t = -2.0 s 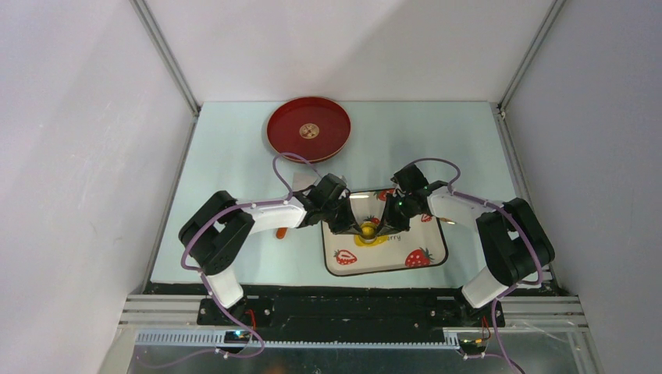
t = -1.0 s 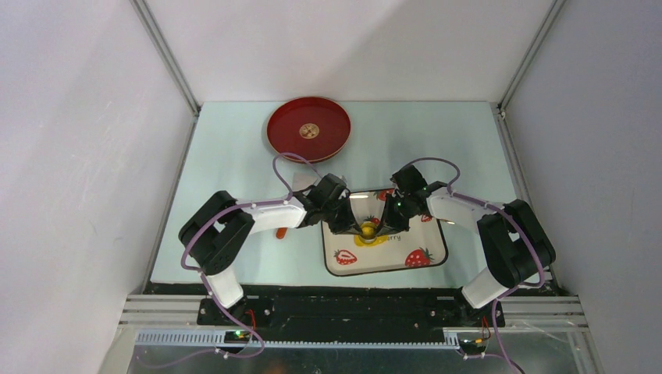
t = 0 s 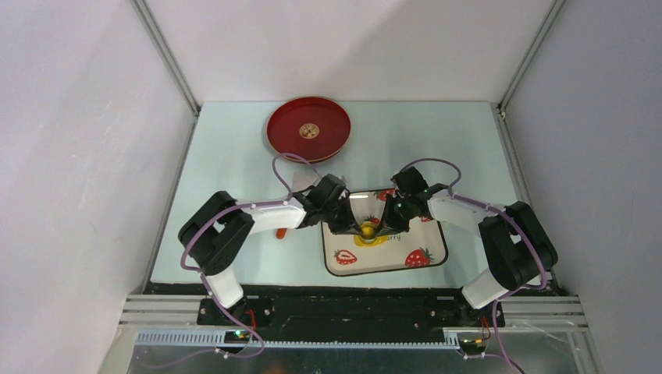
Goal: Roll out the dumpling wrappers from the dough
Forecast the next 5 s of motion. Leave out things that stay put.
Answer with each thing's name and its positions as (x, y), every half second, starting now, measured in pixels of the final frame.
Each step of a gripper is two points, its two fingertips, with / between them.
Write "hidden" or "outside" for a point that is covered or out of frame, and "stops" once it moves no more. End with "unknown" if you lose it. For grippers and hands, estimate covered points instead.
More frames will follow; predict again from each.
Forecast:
robot's left gripper: (360, 234)/(360, 234) (360, 234)/(360, 234) (360, 234)/(360, 234) (360, 234)/(360, 234) (360, 234)/(360, 234) (360, 234)/(360, 234) (359, 234)/(359, 234) (359, 233)/(359, 233) (344, 242)/(352, 240) (348, 229)/(357, 227) (349, 229)/(357, 228)
robot's right gripper: (376, 235)/(376, 235) (376, 235)/(376, 235) (376, 235)/(376, 235) (376, 234)/(376, 234) (376, 234)/(376, 234) (376, 235)/(376, 235) (376, 235)/(376, 235) (370, 237)/(379, 240) (367, 223)/(383, 228) (372, 223)/(389, 228) (370, 230)/(385, 235)

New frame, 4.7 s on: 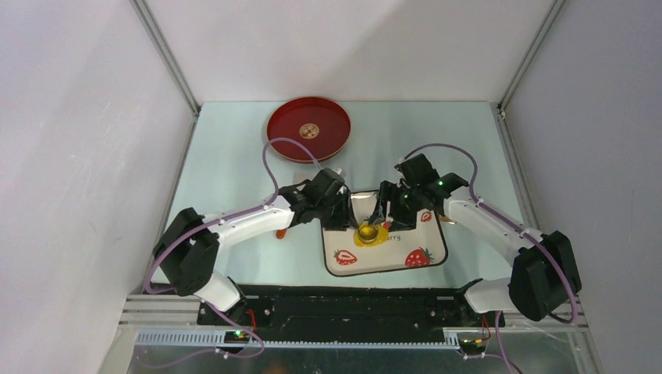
robot's left gripper: (348, 228)/(357, 227) (354, 230)/(360, 229) (356, 235)/(360, 234) (359, 234)/(359, 234) (360, 233)/(360, 233) (360, 234)/(360, 234) (360, 234)/(360, 234) (360, 234)/(360, 234) (355, 236)/(362, 235) (342, 220)/(357, 217) (335, 233)/(343, 229)
robot's right gripper: (370, 224)/(388, 229) (372, 230)/(383, 233) (375, 231)/(379, 233) (376, 234)/(377, 234) (377, 234)/(377, 234) (377, 235)/(377, 235) (377, 235)/(377, 235) (375, 234)/(378, 235) (367, 227)/(387, 233) (381, 211)/(402, 221) (391, 230)/(405, 238)

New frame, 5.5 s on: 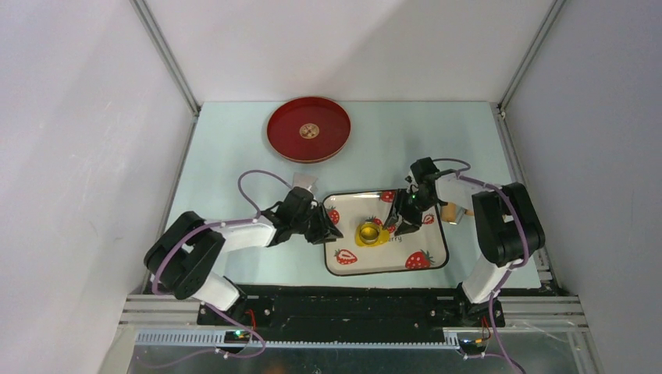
robot's left gripper: (337, 238)/(342, 235) (343, 240)/(345, 239) (345, 239)/(347, 238) stops
robot's right gripper: (385, 228)/(395, 233) (384, 223)/(388, 225) (381, 226)/(383, 227) (382, 229)/(384, 229) (383, 232)/(385, 232) (386, 240)/(388, 241) (393, 246)/(402, 249) (393, 242)/(406, 248) (386, 244)/(398, 250) (387, 247)/(393, 253) (384, 237)/(389, 242)

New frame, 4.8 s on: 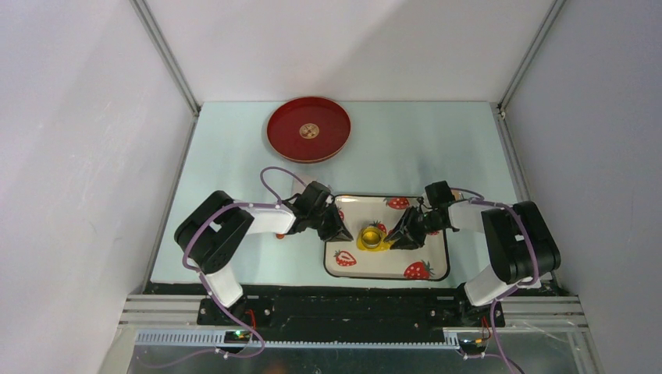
robot's right gripper: (385, 240)/(390, 246) (385, 238)/(387, 240) (386, 238)/(387, 238) (390, 232)/(391, 232) (390, 227)/(398, 236) (385, 233)/(394, 241) (383, 239)/(385, 240) (390, 236)/(390, 237) (394, 231)/(395, 231) (389, 217)/(389, 217) (376, 212)/(377, 213)

